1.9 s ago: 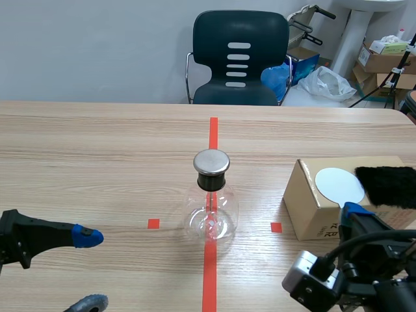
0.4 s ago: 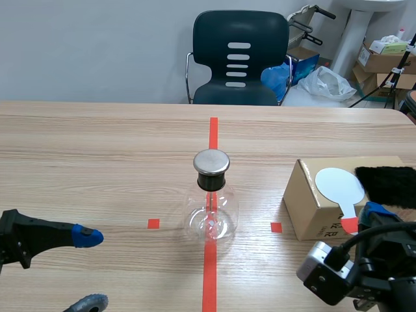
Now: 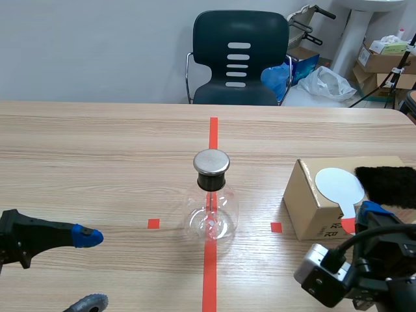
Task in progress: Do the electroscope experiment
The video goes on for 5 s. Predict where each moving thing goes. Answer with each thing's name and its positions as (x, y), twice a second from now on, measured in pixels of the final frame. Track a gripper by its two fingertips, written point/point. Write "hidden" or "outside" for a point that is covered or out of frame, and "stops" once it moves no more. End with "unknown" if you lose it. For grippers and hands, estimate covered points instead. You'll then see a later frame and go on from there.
robot's right gripper: (364, 213)/(364, 213) (319, 234)/(347, 196) (312, 267)/(341, 220) (329, 245)/(359, 200) (334, 245)/(365, 199) (337, 239)/(361, 206) (345, 228)/(351, 219) (349, 224)/(349, 223) stops

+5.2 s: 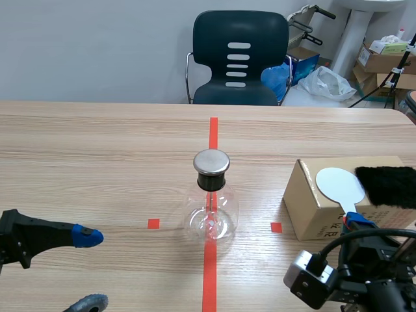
white paddle with red-tipped handle: (343, 195) (343, 195) (343, 195) (345, 193) (349, 190) (326, 164) (300, 151) (282, 155) (277, 155) (268, 155) (268, 155)
robot's left gripper: (100, 244)/(103, 294) (100, 244)/(103, 294) (100, 244)/(103, 294) (100, 244)/(103, 294) (149, 240)/(149, 240) (147, 218)/(147, 218) (158, 225)/(158, 225) (169, 228)/(169, 228) stops
robot's right gripper: (349, 224)/(349, 223) (349, 224)/(349, 223) (349, 224)/(349, 223) (350, 224)/(350, 223) (356, 215)/(356, 215) (327, 188)/(328, 187) (297, 179)/(298, 178) (285, 184)/(285, 183) (281, 183)/(281, 182) (273, 183)/(273, 182) (273, 183)/(273, 182)

